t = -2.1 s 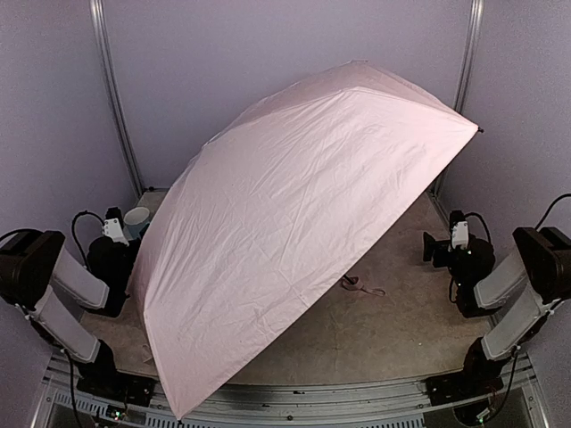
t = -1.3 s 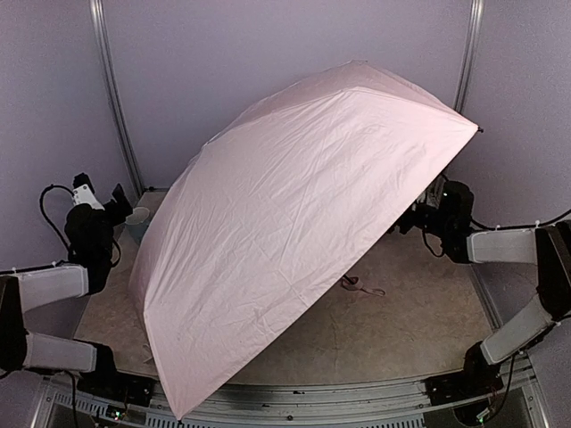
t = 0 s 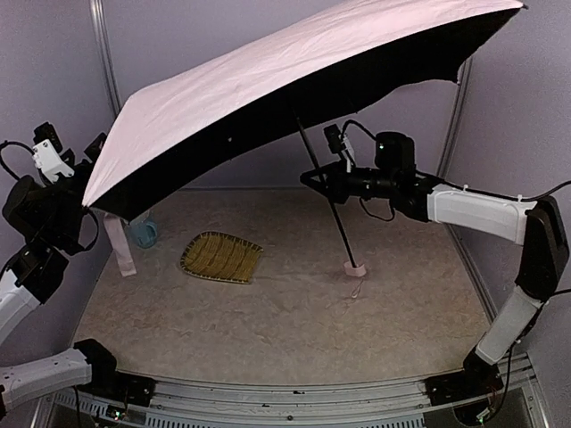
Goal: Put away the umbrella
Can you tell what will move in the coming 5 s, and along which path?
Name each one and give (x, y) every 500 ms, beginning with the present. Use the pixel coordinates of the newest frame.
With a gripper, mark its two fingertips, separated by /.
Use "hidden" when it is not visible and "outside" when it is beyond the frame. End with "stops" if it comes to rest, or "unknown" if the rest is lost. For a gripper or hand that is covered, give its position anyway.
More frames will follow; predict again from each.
pink umbrella with black lining: (299, 111) (353, 64) (333, 74) (314, 81) (306, 92) (303, 99) (307, 102) (308, 103) (310, 106) (313, 109) (309, 105)
robot's left gripper: (72, 150)/(104, 135) (129, 150)/(154, 150) (293, 202)/(304, 223) (312, 209)/(319, 221) (316, 224)/(317, 224) (318, 246)/(318, 247) (321, 248)/(321, 248) stops
robot's right gripper: (303, 178)/(304, 177) (336, 130)/(337, 131) (309, 144)/(311, 144) (294, 162)/(295, 162) (292, 163)/(306, 161) (322, 102)/(327, 105) (322, 81)/(322, 87) (323, 82)/(322, 87) (323, 92)/(323, 94) (333, 90)/(333, 94) (335, 84)/(333, 88)

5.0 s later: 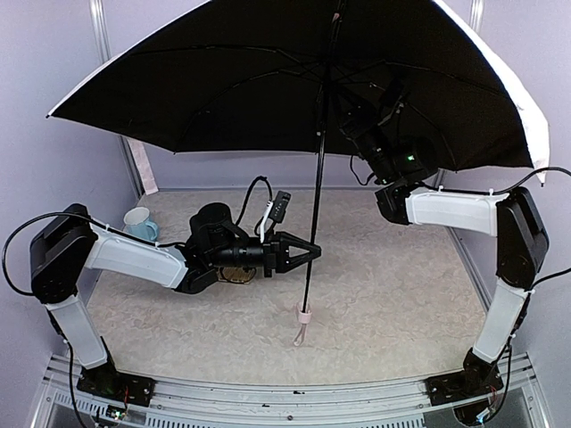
pink umbrella with black lining: (309, 105) (309, 105) (306, 103) (303, 101) (303, 101) (303, 101) (303, 100) (301, 99) (300, 99) (298, 100) (297, 103)
robot's right gripper: (335, 85)/(334, 89) (328, 89)/(326, 92) (327, 90)/(326, 91) (328, 90)/(326, 92) (327, 88)/(324, 92) (323, 85)/(322, 88) (321, 88)/(320, 90) (318, 89)/(317, 91) (320, 100)/(320, 104) (313, 105)/(313, 106) (312, 104)/(312, 104)

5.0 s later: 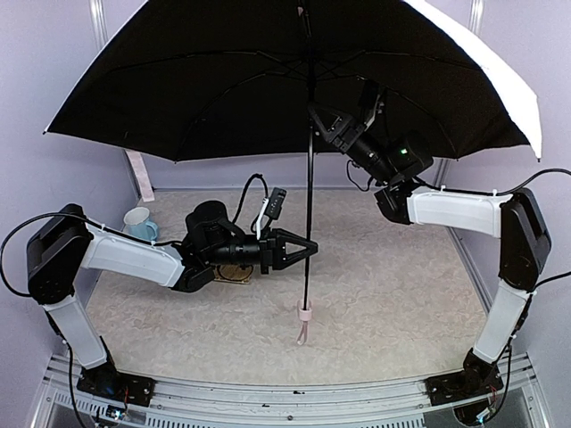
pink umbrella with black lining: (297, 103) (299, 129) (301, 164) (303, 169) (305, 176) (305, 175) (300, 151) (308, 139) (310, 150) stops
robot's left gripper: (316, 247)/(317, 248) (312, 246)/(314, 252) (315, 238)/(315, 239) (317, 241)/(318, 242) (320, 246)/(320, 247) (320, 247)/(320, 247) (316, 231)/(316, 231) (322, 226)/(323, 226) stops
robot's right gripper: (312, 104)/(312, 105) (310, 135)/(311, 136) (302, 166)/(302, 167) (307, 156)/(307, 160) (304, 147)/(302, 153) (306, 152)/(306, 156) (326, 137)/(325, 143) (324, 131)/(325, 137) (323, 131)/(322, 135) (323, 134)/(323, 137) (321, 137)/(323, 139)

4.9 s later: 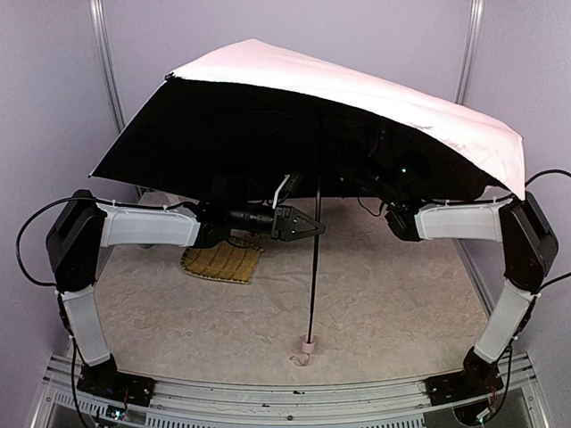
pink umbrella with black lining: (310, 152) (310, 149) (310, 154) (313, 161) (317, 167) (315, 185) (309, 190) (310, 182) (304, 166) stops
robot's left gripper: (323, 229)/(324, 229) (324, 229)/(324, 230) (324, 228)/(324, 228) (325, 230)/(326, 230) (324, 220)/(326, 220) (324, 216)/(327, 218) (314, 229)/(325, 239) (324, 248)/(324, 249) stops
robot's right gripper: (321, 137)/(322, 138) (321, 139)/(324, 140) (322, 142)/(323, 142) (327, 142)/(337, 143) (319, 156)/(333, 154) (321, 151)/(323, 150) (314, 141)/(316, 141) (319, 129)/(320, 129) (319, 120)/(336, 117) (313, 126)/(338, 123) (312, 122)/(326, 120)

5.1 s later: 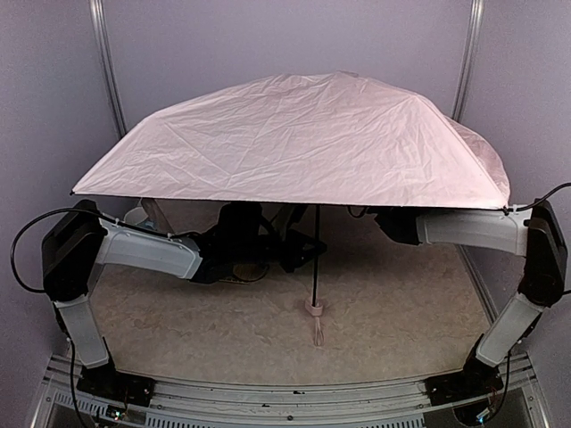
pink umbrella with black lining: (303, 162) (315, 189) (317, 202) (319, 212) (321, 207) (323, 201) (320, 196) (342, 188) (361, 169) (367, 159) (336, 242)
robot's left gripper: (324, 246)/(325, 247) (318, 245)/(319, 246) (307, 244)/(308, 246) (305, 247)/(306, 248) (301, 246)/(303, 247) (305, 249)/(306, 250) (312, 245)/(312, 246) (317, 225)/(323, 235) (252, 225)/(267, 241) (193, 204)/(213, 203) (179, 203)/(199, 200)
robot's right gripper: (312, 122)/(324, 120) (311, 129)/(315, 127) (307, 148)/(311, 146) (307, 155)/(311, 153) (307, 158)/(311, 156) (306, 162)/(310, 161) (311, 160)/(315, 158) (339, 155)/(342, 154) (364, 106)/(368, 105) (376, 65)/(381, 64) (351, 236)/(354, 233)

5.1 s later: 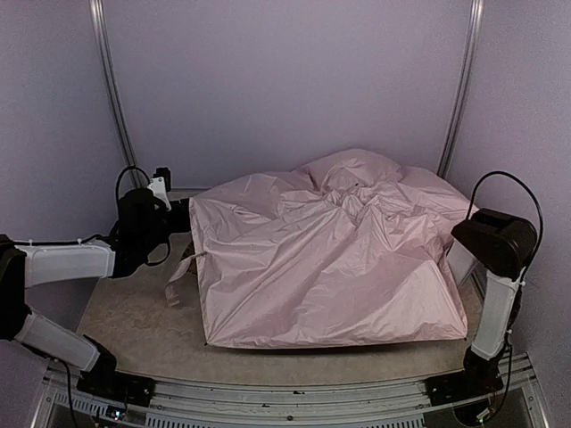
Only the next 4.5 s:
pink umbrella with black lining: (332, 251) (346, 239) (358, 199) (340, 267) (362, 274) (374, 253) (340, 246) (337, 245) (333, 242) (302, 212)
robot's left gripper: (180, 202)/(200, 200) (193, 195)/(214, 197) (170, 189)/(193, 188) (165, 189)/(187, 188) (159, 180)/(182, 179) (247, 150)/(267, 179) (297, 155)/(308, 185) (302, 166)/(309, 182) (252, 170)/(259, 182) (226, 143)/(234, 156)
robot's right gripper: (351, 240)/(354, 238) (357, 189)/(361, 187) (380, 127)/(384, 124) (363, 253)/(366, 251) (357, 223)/(360, 220) (340, 184)/(342, 179) (305, 209)/(306, 204) (302, 229)/(307, 200) (367, 217)/(388, 185) (410, 193)/(441, 176)

